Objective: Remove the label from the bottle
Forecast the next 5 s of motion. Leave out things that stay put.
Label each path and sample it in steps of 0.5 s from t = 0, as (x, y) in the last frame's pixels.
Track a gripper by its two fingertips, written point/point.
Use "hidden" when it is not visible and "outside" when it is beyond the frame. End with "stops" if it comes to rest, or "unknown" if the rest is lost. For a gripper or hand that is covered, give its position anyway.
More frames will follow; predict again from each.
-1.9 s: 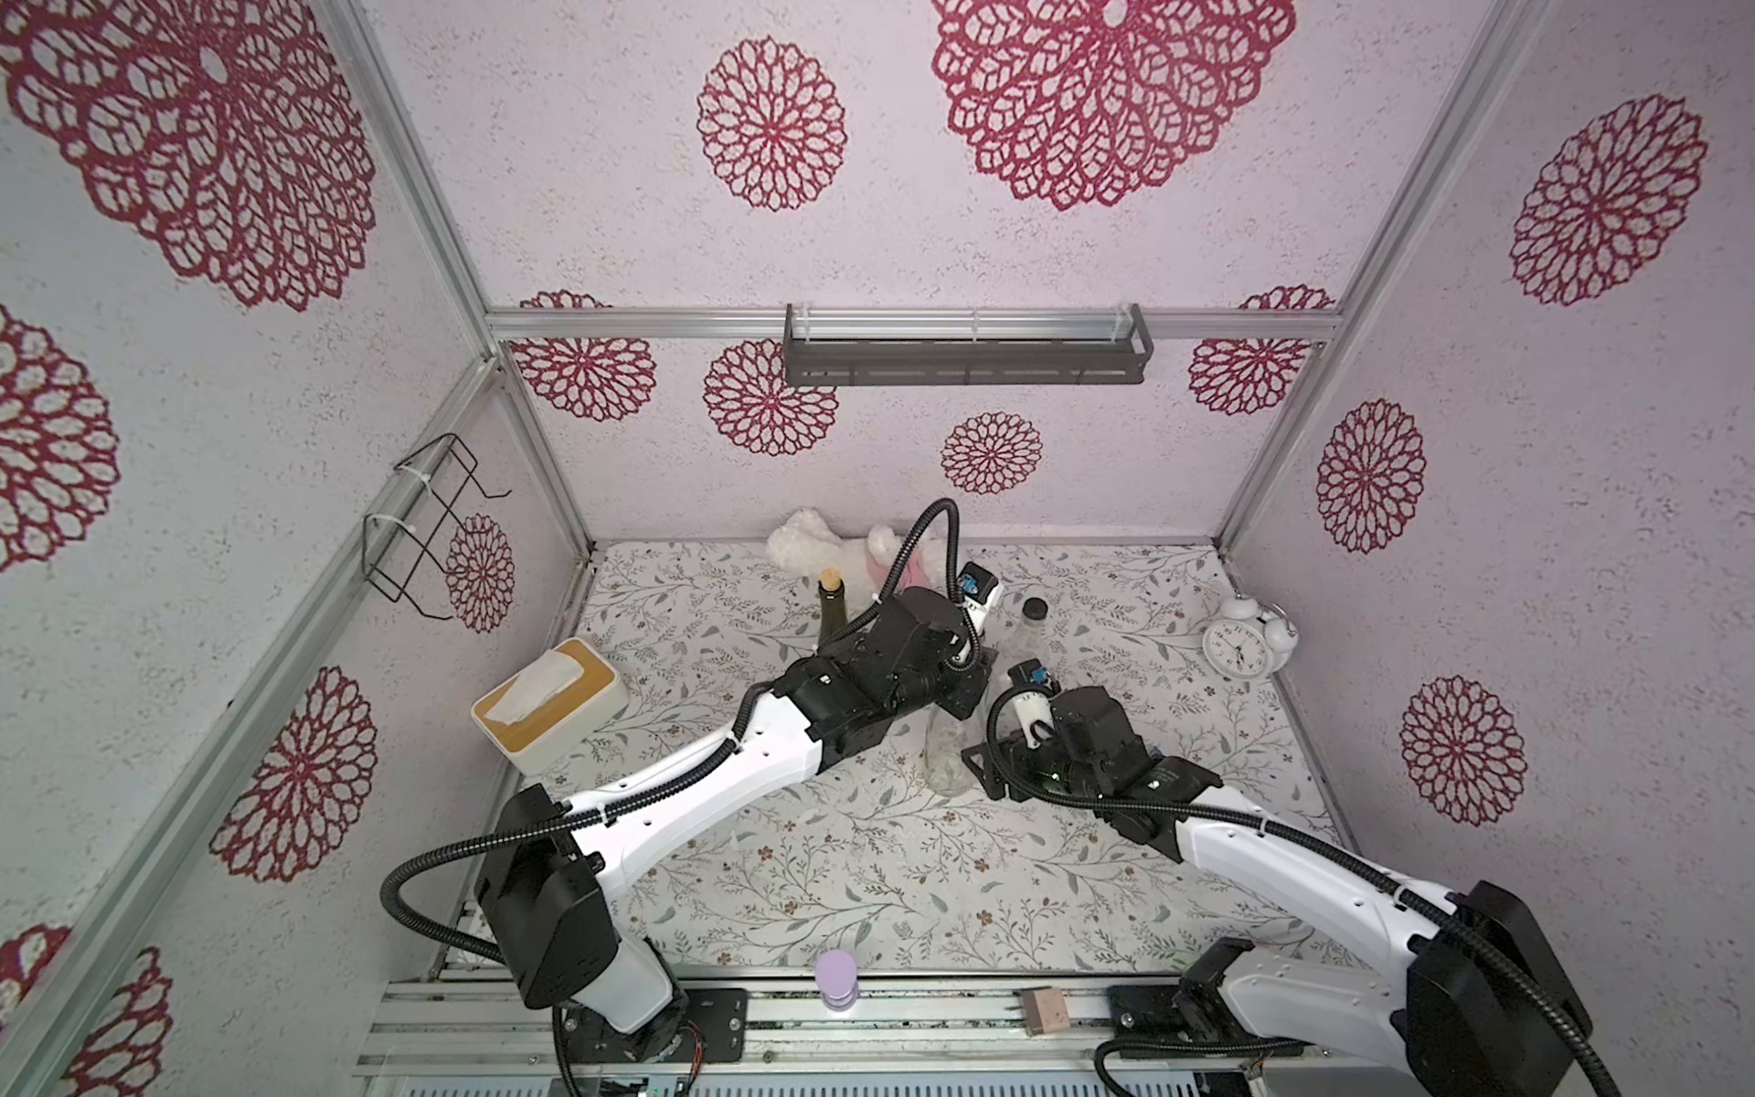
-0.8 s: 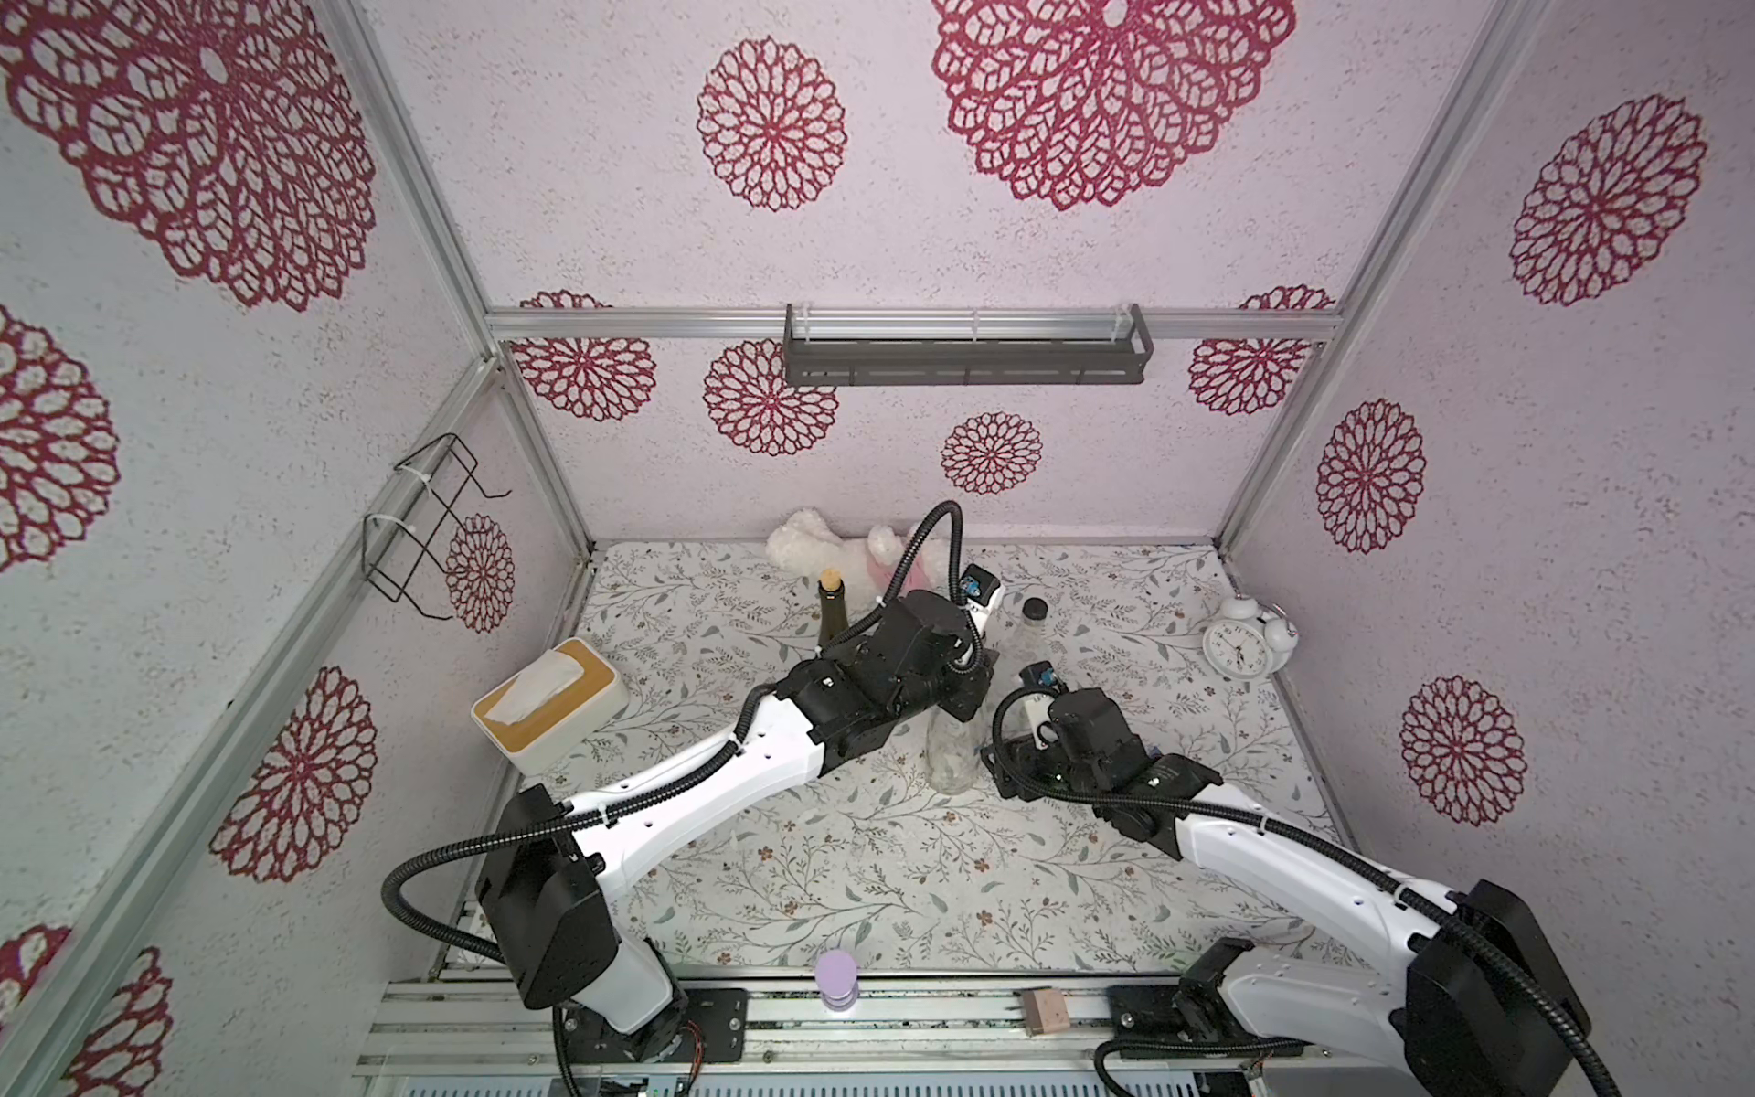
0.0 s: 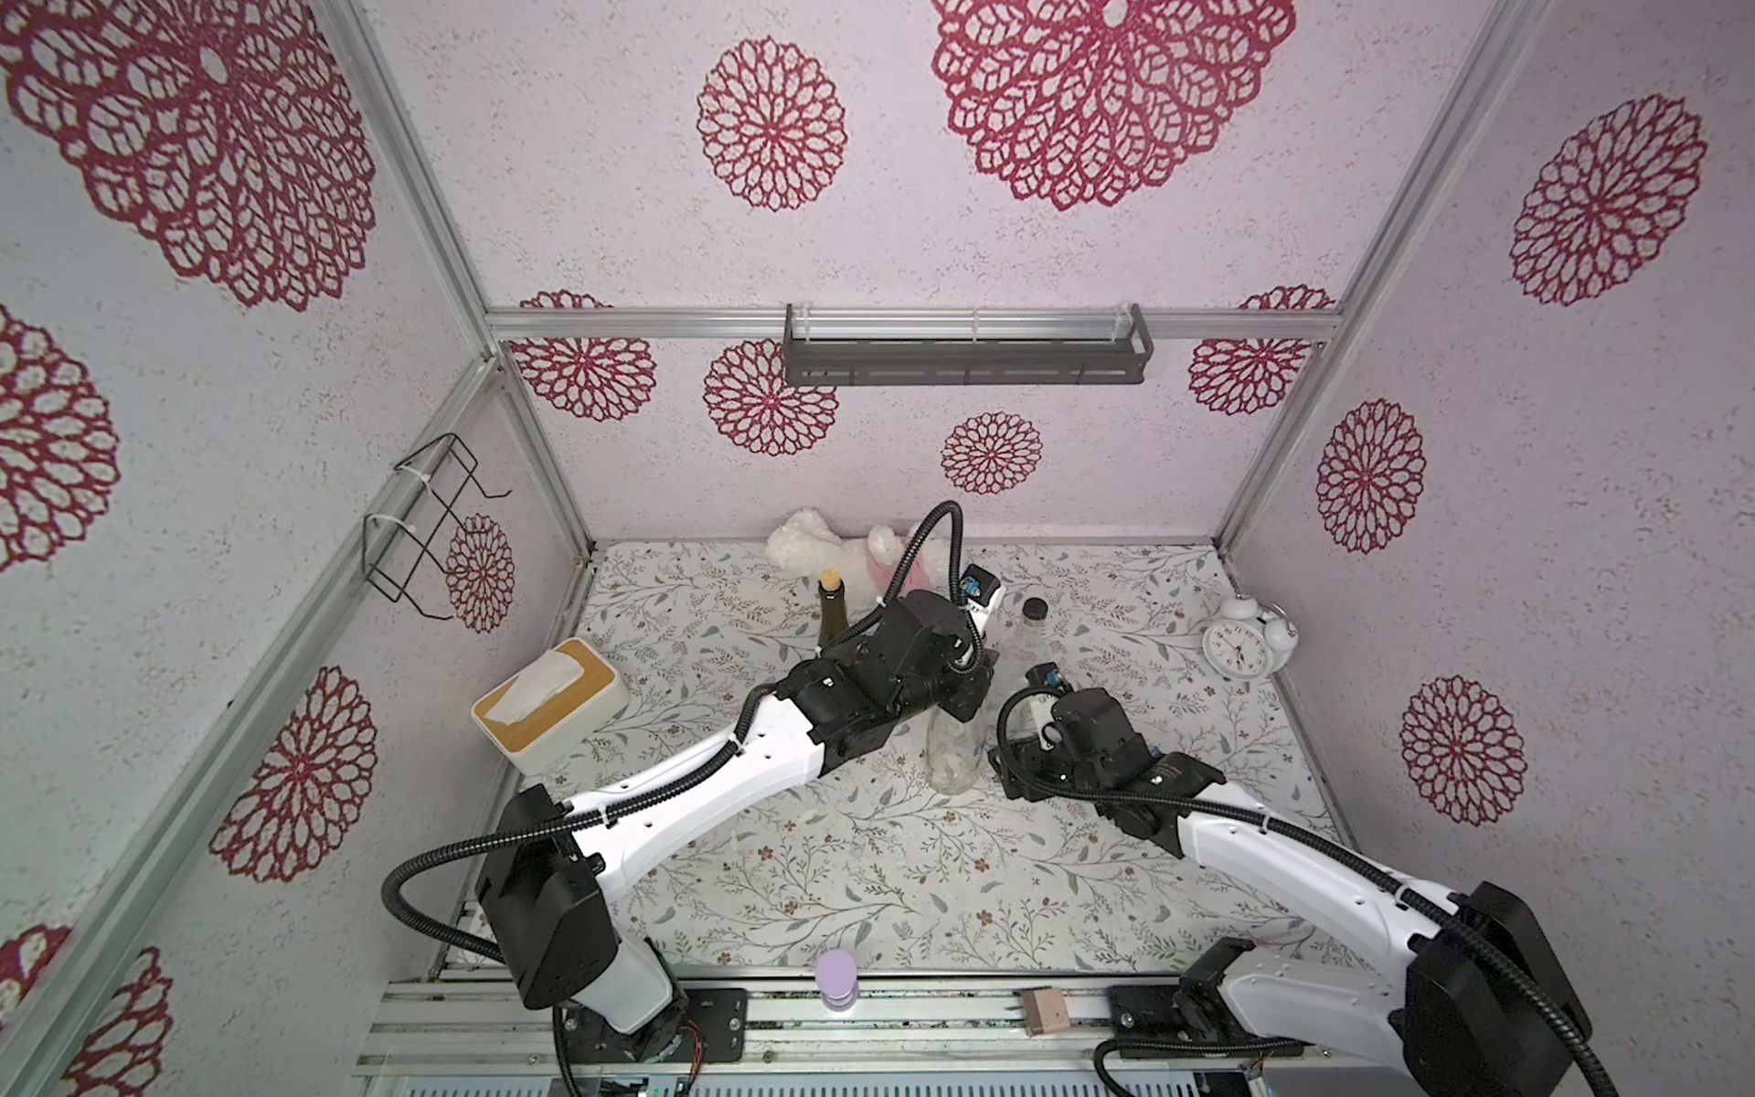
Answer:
robot's right gripper: (991, 756)/(1043, 743) (1004, 753)/(1057, 742) (999, 740)/(1052, 727) (996, 744)/(1048, 730) (998, 750)/(1051, 735) (998, 746)/(1050, 731) (995, 742)/(1044, 727) (974, 746)/(1018, 731) (976, 747)/(1011, 736) (982, 747)/(1019, 736) (968, 753)/(1001, 740)

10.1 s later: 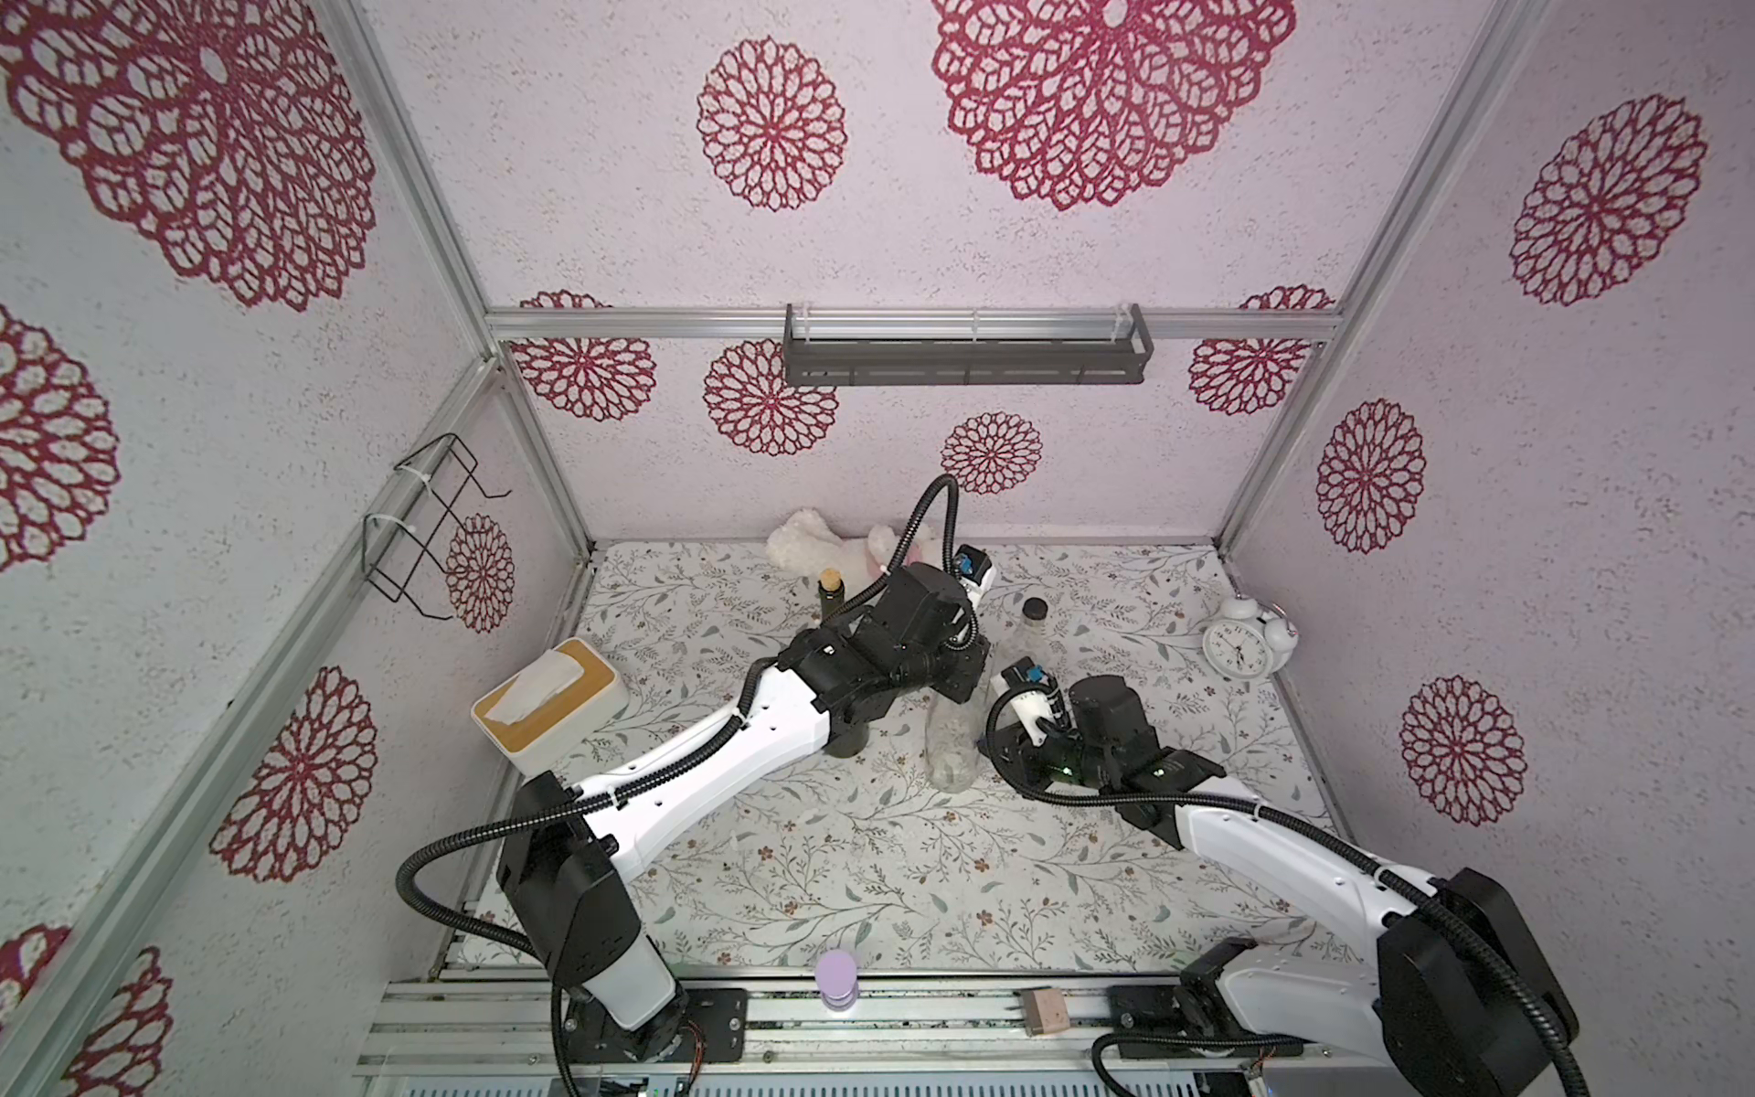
robot's left gripper: (967, 640)/(989, 652) (969, 642)/(991, 654) (968, 641)/(990, 653) (968, 641)/(990, 652) (966, 640)/(988, 651) (974, 646)/(996, 658) (977, 649)/(999, 661) (968, 665)/(1007, 687) (964, 644)/(1029, 683) (962, 636)/(1032, 684) (971, 646)/(1017, 678)
robot's right gripper: (979, 745)/(987, 740) (973, 747)/(994, 731) (974, 748)/(990, 736) (976, 744)/(992, 733) (981, 736)/(998, 727) (992, 720)/(1010, 714) (995, 721)/(1019, 713) (1025, 718)/(1053, 710) (1041, 726)/(1078, 718) (1039, 736)/(1092, 726) (1026, 749)/(1061, 743)

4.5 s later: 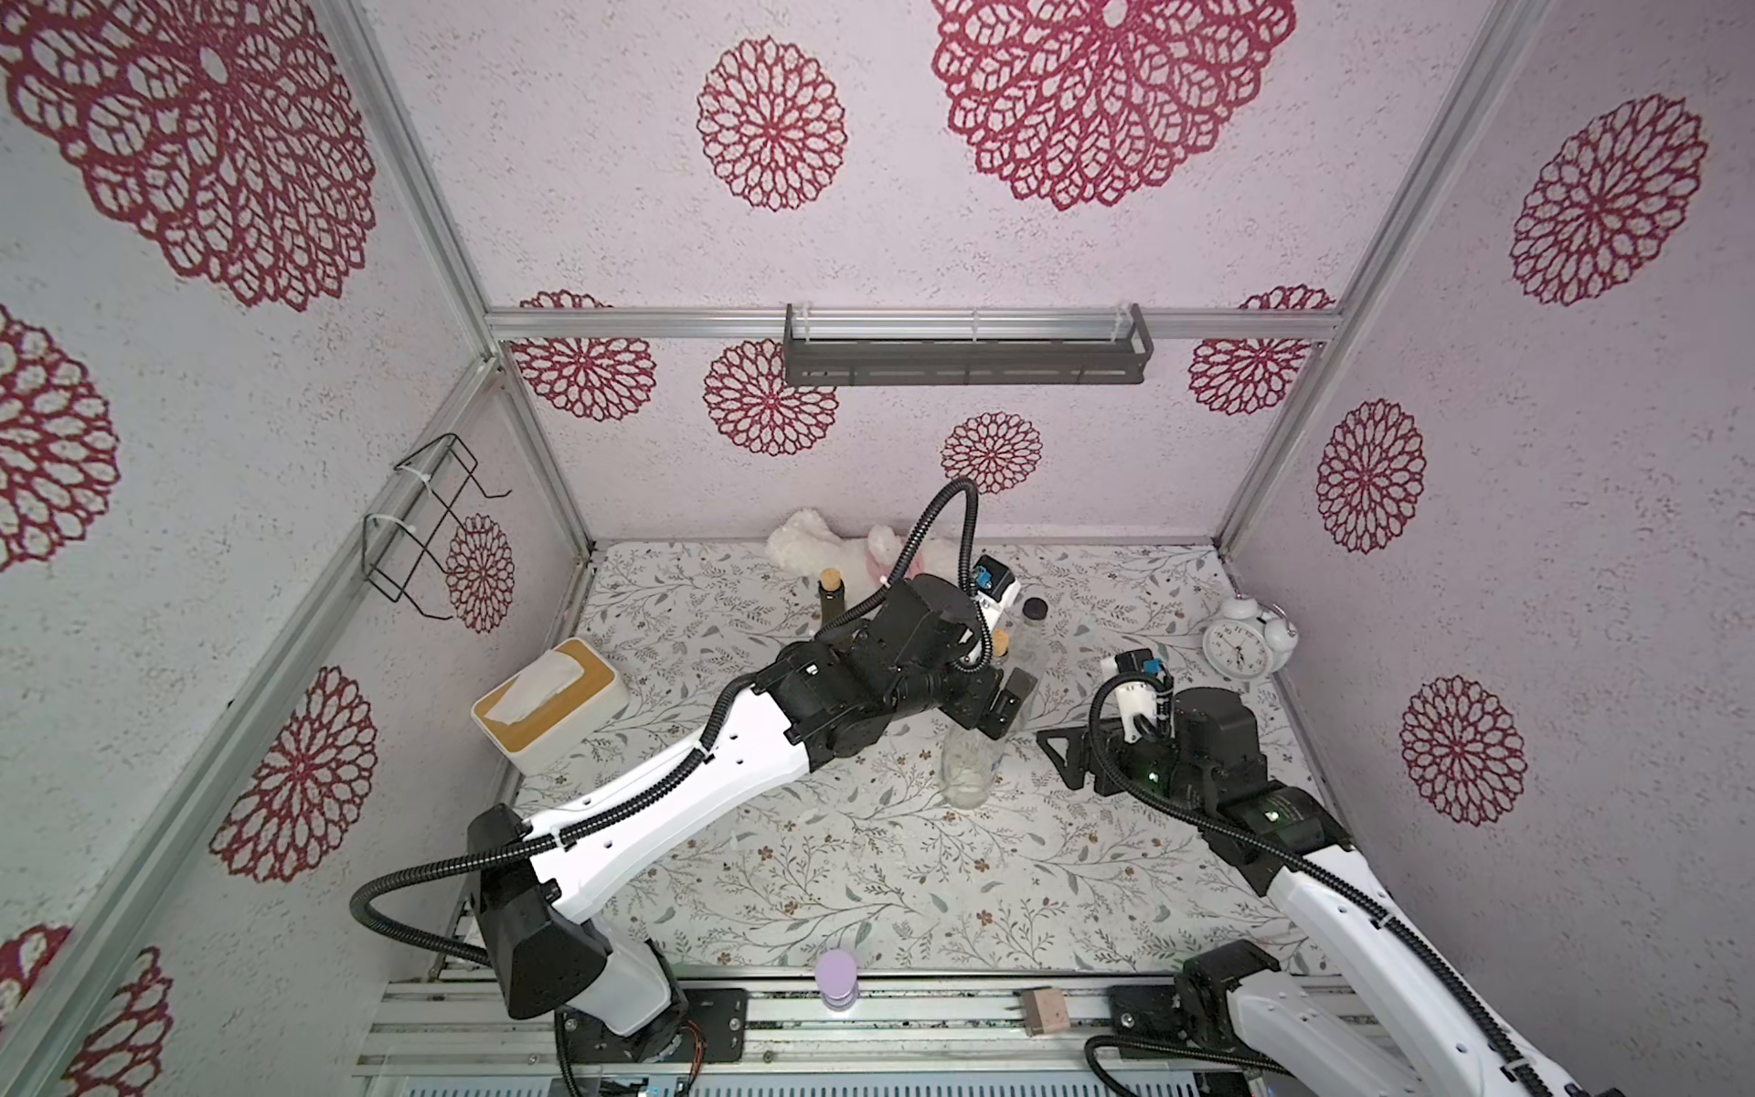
robot's left gripper: (962, 636)/(1032, 684) (971, 646)/(1017, 678) (985, 655)/(1008, 671) (983, 655)/(1006, 670) (972, 647)/(1013, 673) (973, 634)/(1016, 661) stops
robot's right gripper: (1039, 736)/(1092, 726) (1026, 749)/(1061, 743) (1006, 766)/(1043, 755) (1007, 758)/(1041, 742) (1001, 758)/(1034, 740) (1001, 756)/(1035, 739) (994, 759)/(1034, 736) (979, 746)/(1019, 720) (976, 751)/(1009, 727) stops

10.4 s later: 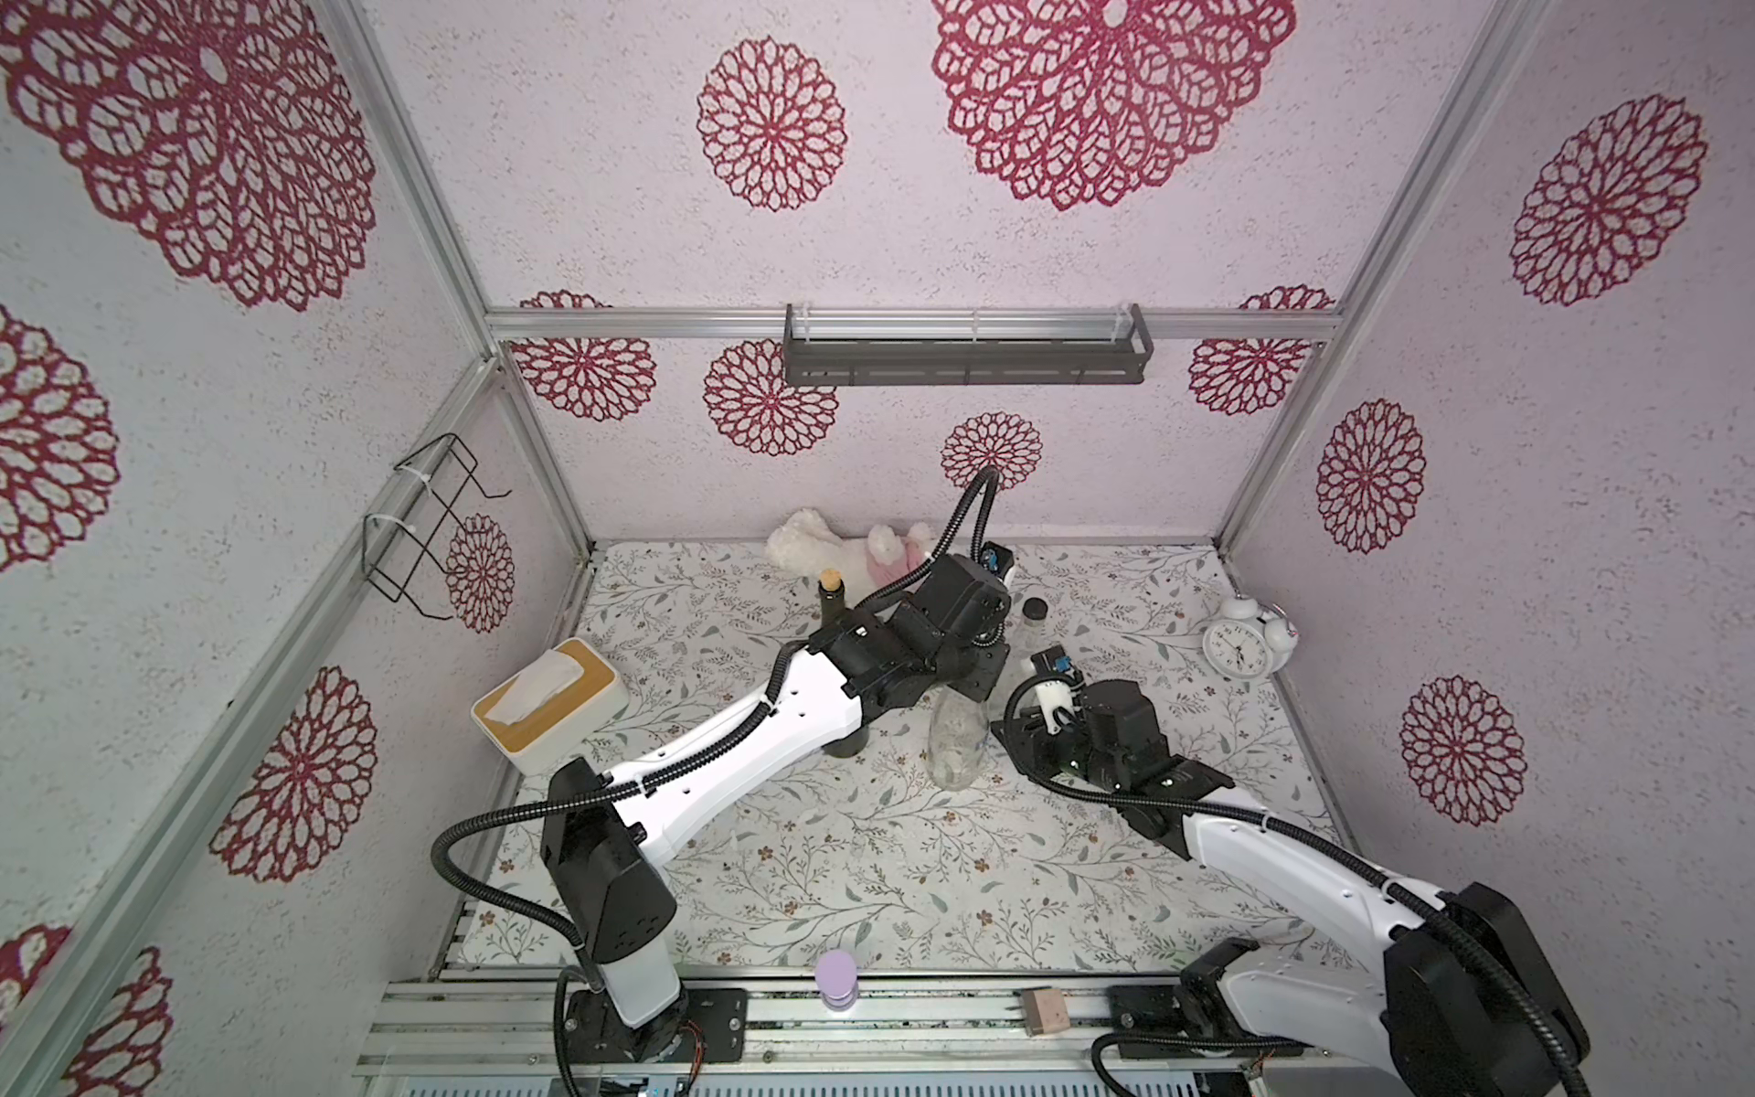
robot's right gripper: (990, 727)/(1017, 715) (972, 743)/(999, 726) (973, 745)/(991, 732) (977, 744)/(990, 736) (981, 742)/(990, 736) (984, 740)/(991, 736) (1006, 722)/(1027, 715) (995, 741)/(1026, 726) (985, 761)/(1015, 746) stops

